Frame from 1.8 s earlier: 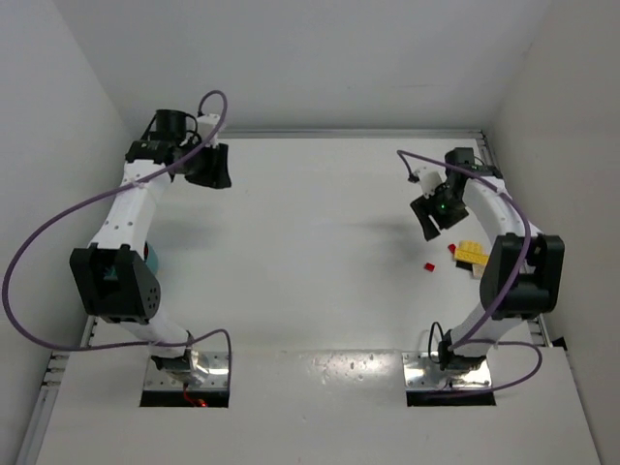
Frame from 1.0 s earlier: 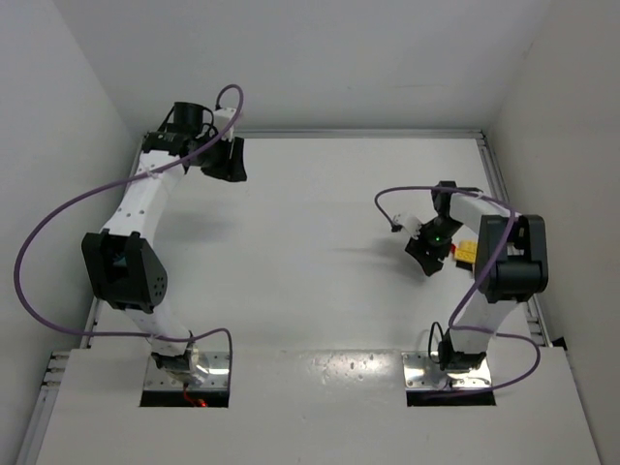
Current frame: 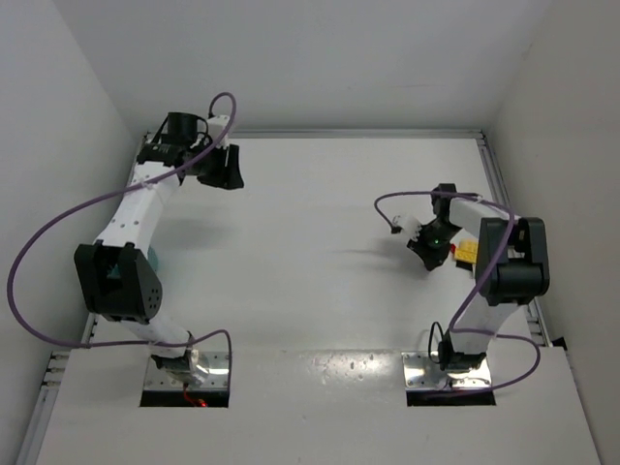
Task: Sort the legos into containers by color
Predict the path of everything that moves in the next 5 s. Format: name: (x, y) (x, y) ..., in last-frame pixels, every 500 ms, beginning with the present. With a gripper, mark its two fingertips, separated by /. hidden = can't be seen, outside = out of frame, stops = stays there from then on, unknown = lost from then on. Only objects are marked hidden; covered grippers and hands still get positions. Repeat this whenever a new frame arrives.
small red lego brick: hidden hidden (312, 191) (303, 193) (298, 195) (296, 195) (296, 196) (296, 197) (295, 199) (293, 201) hidden
robot's left gripper: (228, 181)/(243, 185) (244, 188)/(256, 197) (288, 204)/(297, 222) (289, 189)/(300, 208) (292, 192)/(302, 211) (293, 193)/(301, 208) (292, 190)/(301, 205) (297, 192)/(304, 205) (299, 196)/(304, 205) (289, 196)/(294, 204) (196, 186)/(205, 190)
robot's right gripper: (427, 268)/(428, 265) (353, 198)/(354, 197) (310, 194)/(310, 194) (301, 203)/(301, 203) (298, 201)/(298, 202) (297, 201)/(297, 202) (296, 202)/(296, 203) (297, 203)/(297, 204) (297, 204)/(297, 205) (310, 191)/(309, 196) (356, 198)/(371, 193)

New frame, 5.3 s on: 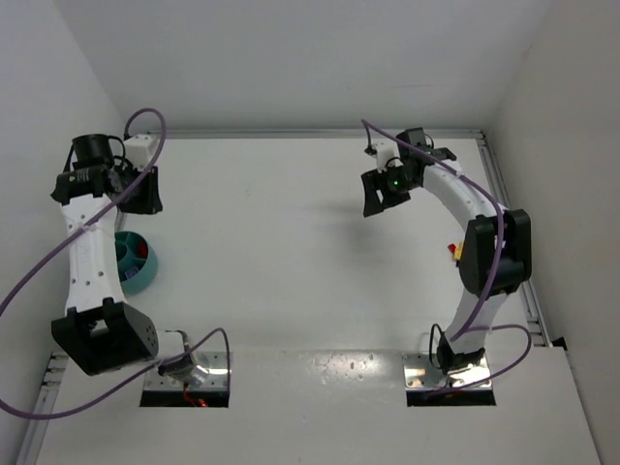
small red lego brick: hidden hidden (135, 234) (135, 239) (139, 247) (141, 251) (141, 251) hidden hidden hidden hidden
robot's left gripper: (153, 206)/(162, 207) (130, 216)/(140, 216) (133, 235)/(143, 234) (132, 241)/(142, 240) (132, 243)/(144, 241) (134, 239)/(153, 237) (201, 189)/(217, 194) (219, 189)/(234, 196) stops
robot's right gripper: (365, 214)/(380, 207) (368, 215)/(383, 208) (371, 206)/(386, 198) (375, 208)/(390, 199) (376, 208)/(391, 199) (378, 208)/(393, 200) (443, 228)/(456, 223) (450, 238)/(460, 233) (446, 243)/(456, 238) (445, 248)/(455, 242) (448, 253)/(453, 250)

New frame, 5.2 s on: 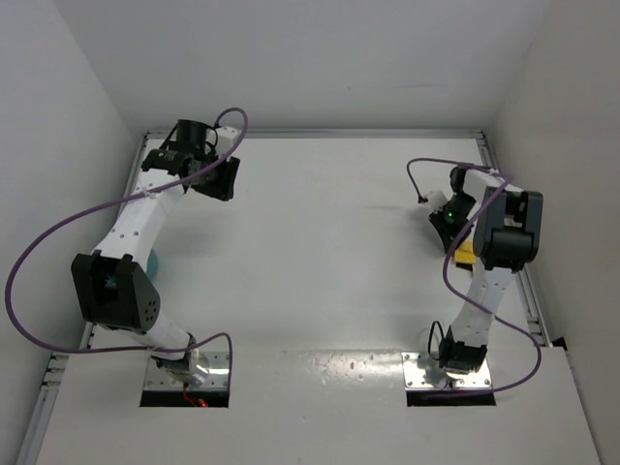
small red lego brick: hidden hidden (316, 205) (306, 207) hidden hidden hidden hidden hidden hidden (133, 237)
robot's left gripper: (218, 190)/(233, 196) (232, 192)/(248, 205) (281, 204)/(290, 225) (301, 207)/(308, 224) (296, 198)/(305, 217) (300, 204)/(308, 223) (303, 210)/(307, 220) (289, 213)/(294, 222) (206, 197)/(215, 202) (147, 216)/(157, 218) (128, 235)/(139, 236)
robot's right gripper: (448, 253)/(450, 251) (379, 208)/(380, 207) (313, 209)/(313, 208) (305, 211)/(306, 210) (302, 213)/(303, 213) (299, 217)/(299, 216) (300, 218)/(300, 217) (309, 208)/(314, 204) (342, 199)/(351, 192) (346, 203)/(355, 196) (348, 206)/(357, 198)

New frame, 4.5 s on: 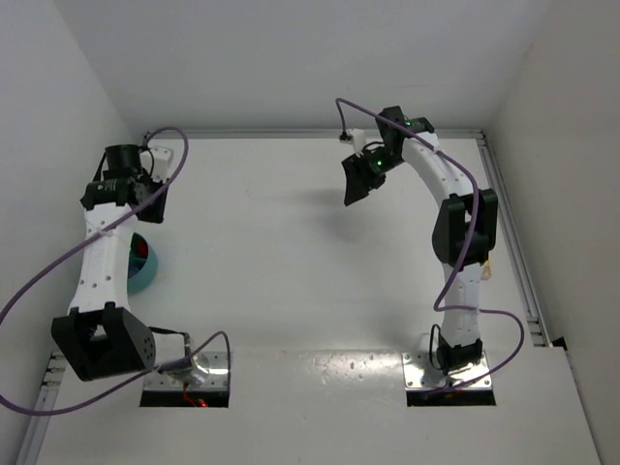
small red lego brick: hidden (133, 236) (133, 247) (133, 248) (136, 248) (140, 249) hidden hidden hidden hidden hidden
robot's left gripper: (150, 215)/(160, 217) (129, 235)/(139, 235) (128, 249)/(138, 249) (128, 250)/(139, 250) (128, 246)/(143, 246) (137, 220)/(154, 221) (229, 187)/(247, 199) (261, 183)/(281, 203) stops
robot's right gripper: (345, 203)/(355, 196) (348, 206)/(357, 198) (348, 208)/(358, 201) (347, 209)/(356, 201) (347, 209)/(357, 201) (357, 212)/(367, 204) (442, 237)/(456, 229) (483, 257)/(499, 251) (481, 265)/(499, 259) (501, 254)/(507, 253) (510, 264)/(518, 261)

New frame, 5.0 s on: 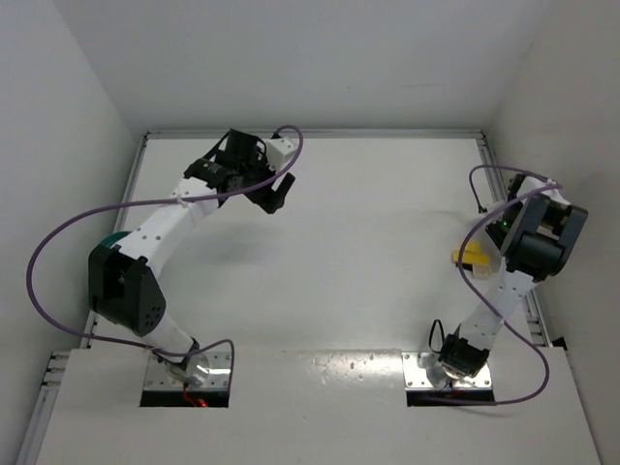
long yellow lego brick with black piece: (470, 259) (470, 259) (454, 257) (406, 245) stops
tan lego brick: (481, 272) (481, 272) (477, 278) hidden (477, 278) (477, 278) (477, 278) hidden (473, 273) (441, 244) (341, 189)
robot's left gripper: (263, 186)/(284, 204) (262, 186)/(283, 204) (261, 188)/(282, 206) (260, 190)/(284, 210) (258, 188)/(282, 209) (260, 189)/(281, 210) (260, 191)/(281, 210) (263, 187)/(284, 206) (262, 186)/(284, 203) (239, 188)/(262, 193) (249, 187)/(268, 188)
robot's right gripper: (508, 266)/(517, 262) (487, 263)/(495, 258) (460, 268)/(468, 264) (425, 233)/(434, 226) (468, 275)/(484, 260) (478, 276)/(487, 255) (483, 278)/(482, 255) (482, 295)/(480, 273) (484, 285)/(484, 277) (447, 247)/(450, 238) (339, 188)/(343, 182)

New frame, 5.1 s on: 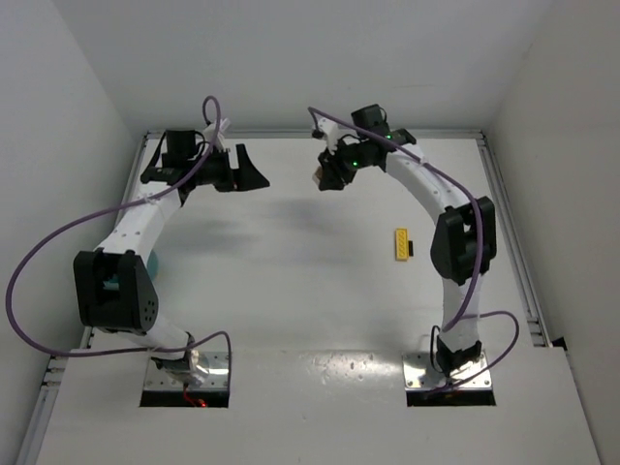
tan lego brick: (319, 176) (294, 189) (286, 193) (285, 193) (284, 196) (269, 194) (213, 198) (166, 210) hidden hidden hidden
robot's left gripper: (250, 184)/(269, 184) (269, 179)/(286, 177) (274, 181)/(289, 179) (279, 186)/(288, 185) (286, 187)/(286, 187) (279, 192)/(279, 191) (205, 184)/(206, 184) (130, 212)/(131, 212) (102, 247)/(103, 247) (87, 260)/(88, 260) (82, 257)/(83, 257)
robot's right gripper: (321, 186)/(325, 179) (296, 199)/(300, 193) (288, 203)/(293, 196) (288, 201)/(293, 195) (289, 201)/(293, 195) (297, 215)/(309, 198) (326, 229)/(339, 211) (331, 218)/(343, 202) (328, 211)/(339, 194) (331, 217)/(341, 200) (331, 221)/(342, 205)

